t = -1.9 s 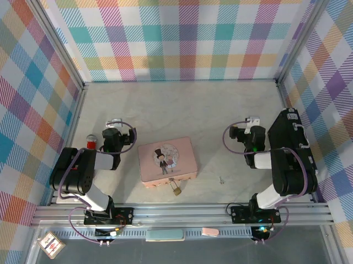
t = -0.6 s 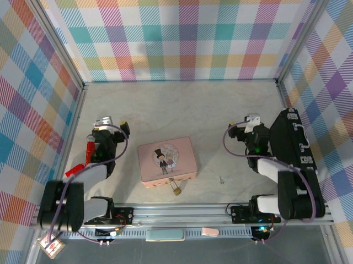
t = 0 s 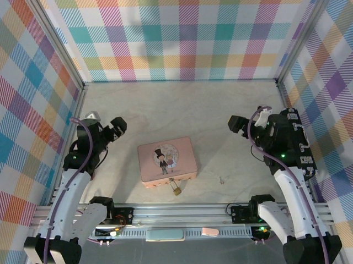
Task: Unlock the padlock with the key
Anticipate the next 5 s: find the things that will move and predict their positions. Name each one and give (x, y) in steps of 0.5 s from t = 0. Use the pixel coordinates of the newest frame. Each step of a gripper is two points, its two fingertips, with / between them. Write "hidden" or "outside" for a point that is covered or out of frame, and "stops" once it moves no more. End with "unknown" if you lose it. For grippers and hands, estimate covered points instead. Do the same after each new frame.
pink tin box: (168, 162) (168, 162) (167, 162) (166, 161) (161, 154) (157, 142) stops
brass padlock: (175, 188) (175, 188) (175, 188) (174, 187) (170, 179) (164, 168) stops
robot's left gripper: (105, 132)/(121, 121) (108, 150)/(124, 140) (88, 153)/(107, 142) (87, 153)/(106, 143) (87, 154)/(106, 143) (90, 153)/(109, 143) (100, 152)/(119, 142) (106, 152)/(125, 143) (110, 154)/(127, 143) stops
robot's right gripper: (231, 118)/(247, 122) (187, 173)/(206, 169) (156, 189)/(177, 183) (157, 183)/(178, 179) (152, 172)/(172, 169) (147, 158)/(167, 155) (163, 161)/(183, 157) (210, 177)/(226, 179) (218, 180)/(224, 181) (219, 181)/(222, 182) (220, 181)/(220, 181)

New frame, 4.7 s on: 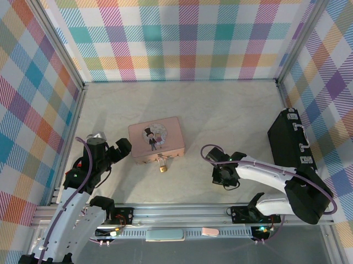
robot's left gripper: (110, 154)/(127, 143) (112, 154)/(128, 144) (124, 142)/(137, 134) (133, 138)/(143, 134) (138, 137)/(141, 127) (144, 139)/(145, 128) (145, 137)/(146, 129) (145, 136)/(146, 131) (145, 136)/(145, 132) (144, 136)/(144, 134) (144, 136)/(144, 135)
robot's right gripper: (219, 181)/(222, 182) (219, 178)/(219, 178) (185, 152)/(186, 152) (166, 133)/(166, 133) (159, 130)/(160, 130) (148, 134)/(148, 134) (145, 135)/(145, 135) (145, 138)/(145, 138) stops

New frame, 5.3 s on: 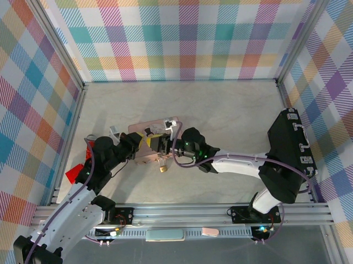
small silver key: (145, 139) hidden hidden hidden hidden hidden hidden hidden (152, 127) (156, 129) (158, 131)
robot's left gripper: (143, 135)/(143, 135) (143, 136)/(143, 136) (141, 140)/(141, 140) (141, 142)/(142, 142) (142, 143)/(142, 143) (142, 143)/(142, 143) (141, 142)/(141, 142) (134, 138)/(140, 132) (142, 129)/(149, 126) (148, 128)/(153, 127) (154, 130)/(157, 130)
robot's right gripper: (147, 139)/(149, 138) (138, 166)/(142, 156) (141, 156)/(144, 149) (143, 152)/(145, 147) (143, 151)/(145, 147) (142, 148)/(144, 146) (143, 146)/(143, 146) (161, 140)/(161, 140) (164, 142)/(164, 142) (160, 143)/(160, 143) (158, 141)/(158, 141)

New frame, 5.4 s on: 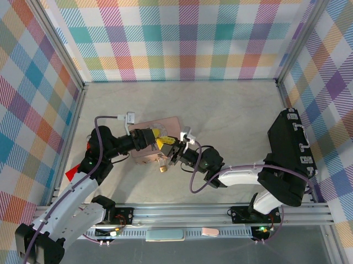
robot's right gripper: (159, 139)/(159, 139) (161, 136)/(161, 136) (162, 135)/(162, 135) (162, 135)/(162, 135) (161, 136)/(161, 136) (161, 137)/(161, 137) (161, 137)/(161, 137) (162, 139)/(166, 135) (161, 137)/(164, 134) (159, 137)/(161, 135) (159, 137)/(161, 135)

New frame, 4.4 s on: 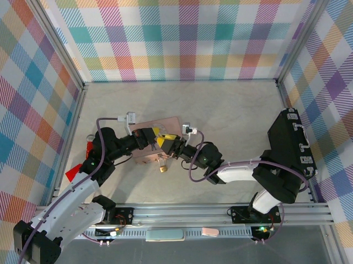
small silver key: (161, 131) (161, 131) (162, 131) (162, 131) (161, 132) (160, 133) (176, 139) (183, 153) (185, 161) stops
robot's left gripper: (159, 129)/(159, 129) (160, 130)/(160, 129) (160, 131)/(160, 131) (160, 131)/(160, 131) (160, 131)/(161, 131) (157, 133)/(161, 132) (141, 141)/(152, 137) (144, 170)/(157, 169) (152, 168)/(164, 168) (154, 168)/(164, 167) (157, 168)/(165, 168)
robot's right gripper: (159, 137)/(161, 135) (159, 137)/(161, 135) (160, 136)/(161, 135) (160, 136)/(161, 135) (162, 134)/(162, 134) (164, 134)/(164, 134) (180, 138)/(180, 138) (189, 159)/(189, 159) (188, 164)/(188, 164) stops

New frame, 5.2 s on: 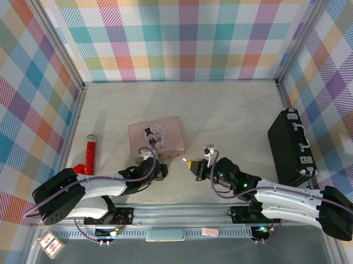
brass padlock: (162, 164) (161, 164) hidden hidden hidden hidden hidden hidden (166, 158) stops
small silver key: (186, 161) (185, 161) (186, 162) (183, 167) (177, 172) (175, 170) (172, 169) (172, 168) (171, 166) stops
robot's left gripper: (158, 168)/(165, 167) (161, 167)/(164, 167) (159, 167)/(161, 167) (158, 165)/(160, 165) (160, 165)/(161, 165) (163, 160)/(164, 160) stops
robot's right gripper: (189, 162)/(189, 162) (189, 162)/(189, 162) (189, 163)/(189, 163) (186, 168)/(186, 168) (180, 173)/(180, 173) (177, 171)/(177, 171) (175, 170)/(175, 170) (174, 169)/(174, 169) (173, 166)/(173, 166) stops

